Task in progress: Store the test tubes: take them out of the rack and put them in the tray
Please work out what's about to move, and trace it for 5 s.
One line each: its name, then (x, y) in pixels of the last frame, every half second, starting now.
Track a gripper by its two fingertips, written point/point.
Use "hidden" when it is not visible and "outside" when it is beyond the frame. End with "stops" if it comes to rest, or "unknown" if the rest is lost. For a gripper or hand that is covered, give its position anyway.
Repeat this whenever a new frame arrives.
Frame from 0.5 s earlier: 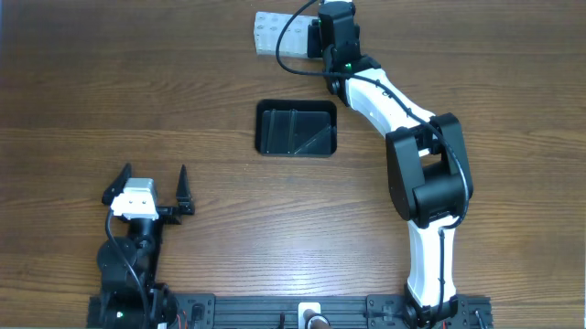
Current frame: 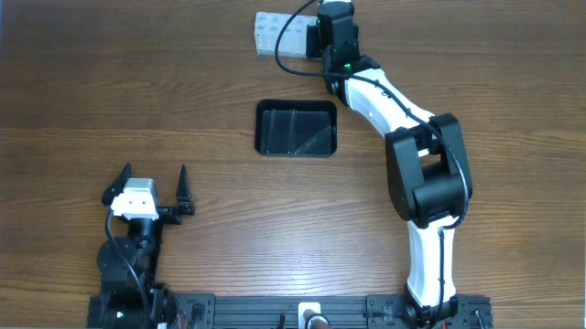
clear test tube: hidden hidden hidden (328, 112) (306, 141) (314, 136) stops
robot's right gripper: (323, 22)/(327, 22) (324, 23)/(327, 23) outside (328, 80)/(330, 80) (321, 99)/(323, 100) (314, 109)/(319, 110) (307, 104)/(320, 106) (354, 32)/(396, 33) (417, 120)/(475, 122) (412, 158)/(465, 161) (412, 163)/(464, 167)

